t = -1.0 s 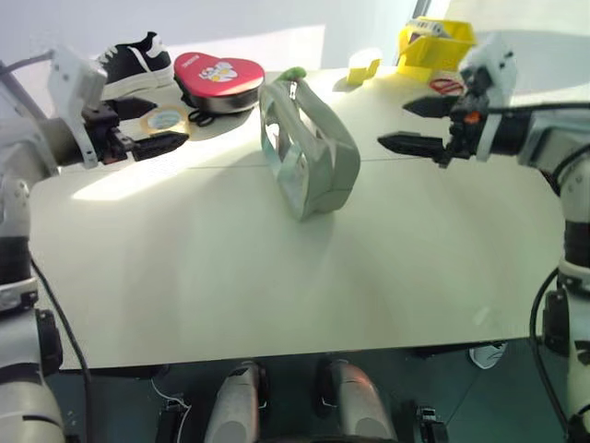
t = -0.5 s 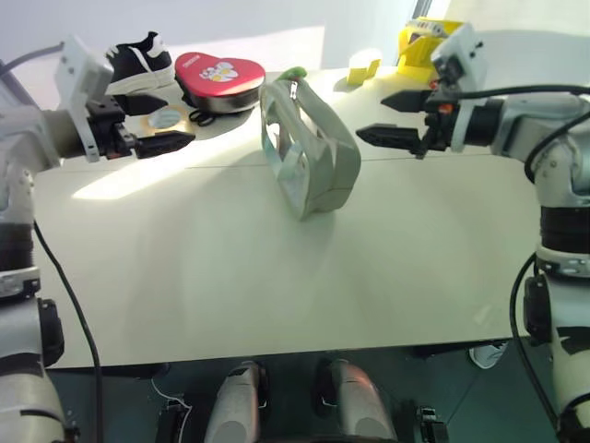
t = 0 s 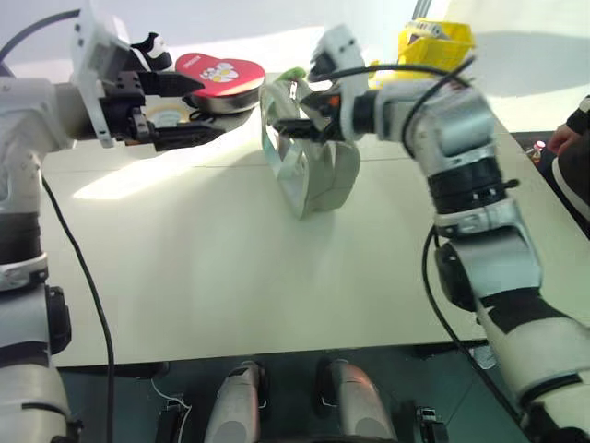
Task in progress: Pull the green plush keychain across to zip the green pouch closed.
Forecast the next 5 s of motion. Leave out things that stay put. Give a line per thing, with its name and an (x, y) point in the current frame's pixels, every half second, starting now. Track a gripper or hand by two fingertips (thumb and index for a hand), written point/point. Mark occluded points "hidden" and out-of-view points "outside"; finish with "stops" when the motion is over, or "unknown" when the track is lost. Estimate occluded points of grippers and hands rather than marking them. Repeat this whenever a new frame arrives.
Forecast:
green pouch with clear window: (309, 150) (306, 150) (277, 164) (278, 167) (278, 169) stops
green plush ring keychain: (291, 76) (283, 78) (194, 121) (202, 128) (207, 133) (211, 136) (210, 132) (209, 128) (260, 126) (267, 129) (265, 128)
left gripper: (226, 130)/(206, 86) (220, 137)/(196, 91) (212, 141)/(186, 98) (208, 140)/(182, 100) (195, 129)/(165, 99) (200, 123)/(168, 107) (205, 131)/(186, 119) (207, 129)/(203, 123) (261, 124)/(257, 118) (237, 118)/(210, 88) (236, 174)/(215, 147)
right gripper: (273, 126)/(299, 102) (283, 133)/(294, 126) (289, 154)/(294, 146) (312, 157)/(316, 130) (330, 173)/(335, 134) (329, 169)/(333, 162) (329, 168)/(332, 161) (328, 168)/(332, 161) (326, 168)/(330, 160) stops
human hand: (559, 153)/(548, 150) (555, 155)/(545, 150) (556, 156)/(546, 152) (558, 159)/(548, 155) (563, 162)/(555, 159) (551, 158)/(541, 155) (554, 163)/(543, 160) (561, 172)/(549, 168) (564, 170)/(555, 164) (542, 157)/(529, 155) (535, 160)/(523, 156)

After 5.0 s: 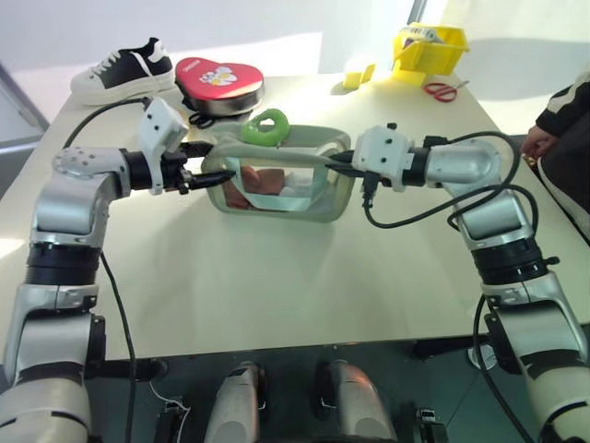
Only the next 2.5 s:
green pouch with clear window: (279, 173) (278, 173) (281, 174) (282, 174) (286, 174) (294, 178)
green plush ring keychain: (265, 128) (269, 131) (271, 135) (272, 136) (299, 95) (395, 130)
left gripper: (236, 174)/(215, 147) (227, 165)/(223, 161) (230, 172)/(227, 168) (230, 171)/(227, 167) (234, 172)/(230, 168) (240, 174)/(236, 170)
right gripper: (324, 165)/(328, 157) (315, 146)/(321, 135) (281, 82)/(295, 59) (273, 136)/(289, 117) (308, 91)/(312, 87) (398, 140)/(402, 135)
human hand: (535, 160)/(523, 156) (562, 165)/(550, 162) (587, 155)/(580, 151) outside outside (564, 163)/(555, 163)

